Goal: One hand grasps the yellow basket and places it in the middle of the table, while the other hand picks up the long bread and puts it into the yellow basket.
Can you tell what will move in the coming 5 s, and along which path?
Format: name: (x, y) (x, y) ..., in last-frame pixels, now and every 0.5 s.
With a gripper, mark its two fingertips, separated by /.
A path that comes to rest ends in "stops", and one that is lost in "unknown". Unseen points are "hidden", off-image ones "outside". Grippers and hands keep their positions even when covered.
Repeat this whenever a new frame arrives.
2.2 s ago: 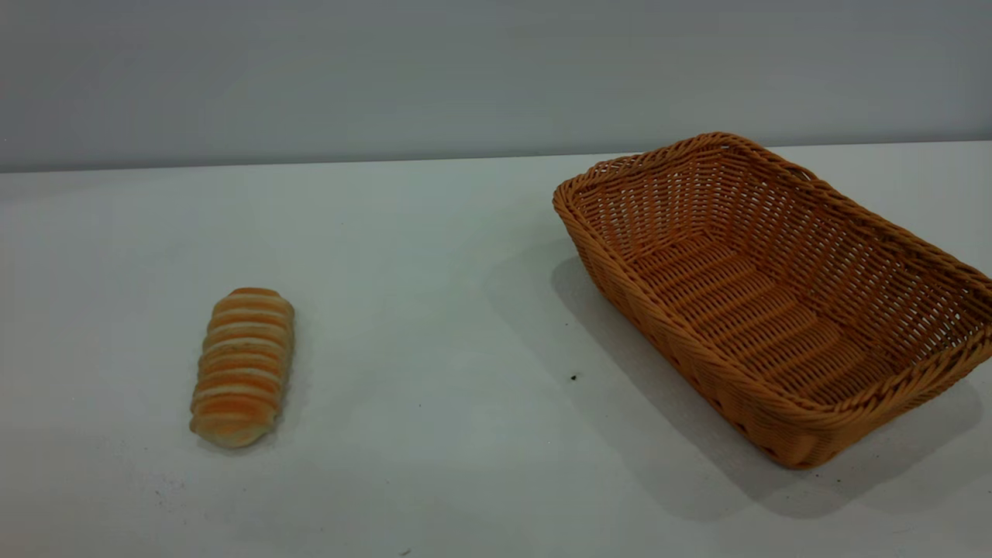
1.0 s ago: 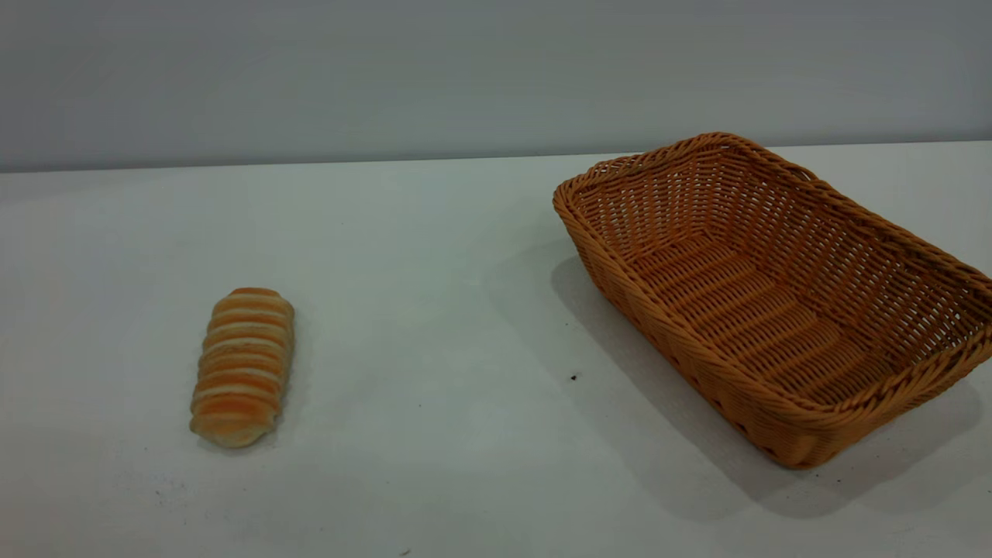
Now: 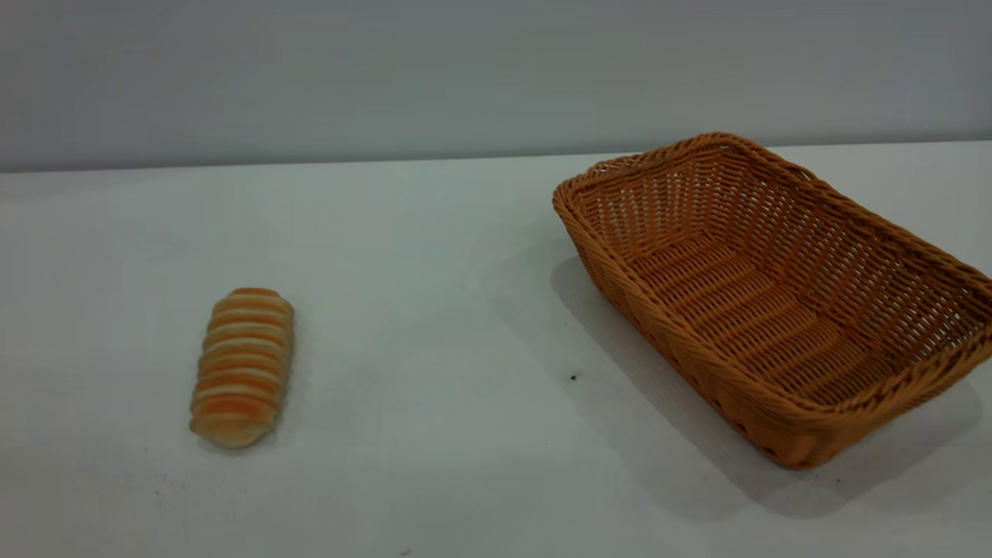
woven wicker basket: (780, 298) (780, 298) (780, 298) (780, 298) (780, 298) (727, 316) (656, 329) (594, 333) (532, 336) (507, 338) (507, 338)
robot's left gripper: outside outside outside outside outside outside outside outside outside outside (37, 286)/(121, 269)
robot's right gripper: outside outside (935, 225)/outside (935, 291)/outside (890, 364)/(976, 407) (891, 404)/(917, 419) (829, 314)/(835, 317) (726, 323)/(734, 325) (669, 330)/(733, 326) (734, 210)/(802, 183) outside

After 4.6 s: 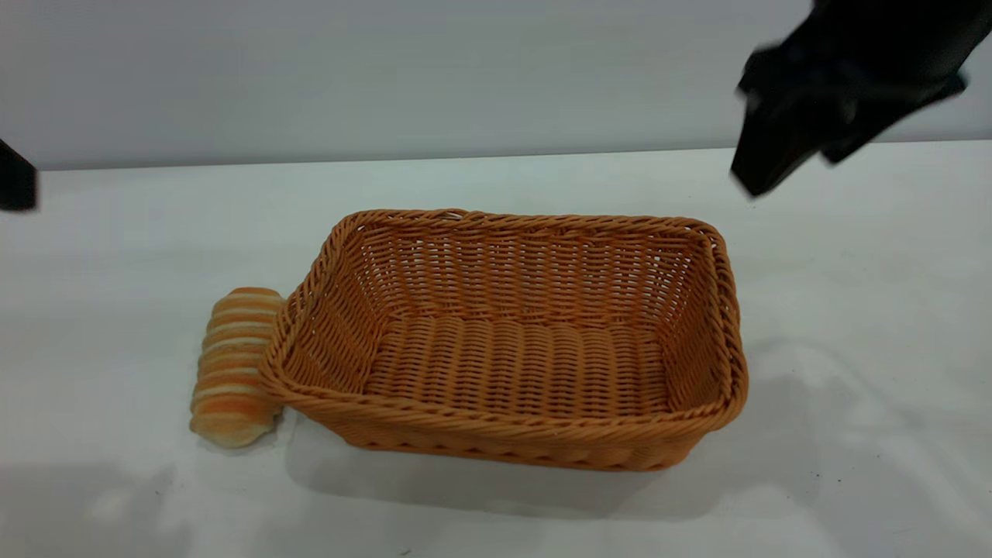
long ridged bread: (243, 366) (243, 366) (243, 366) (239, 348) (235, 330) (231, 312) (327, 298) (428, 283) (487, 276) stops
robot's left gripper: outside/(31, 188) (56, 296)/(138, 280) (141, 295)/(212, 282) (193, 328)/(259, 315) (249, 351)/(263, 349) (230, 297)/(238, 297) (301, 154)/(310, 154) (463, 220)/(471, 220) (410, 213)/(469, 228) outside/(324, 22) outside
robot's right gripper: (749, 178)/(817, 152) outside outside outside outside outside outside outside outside outside outside

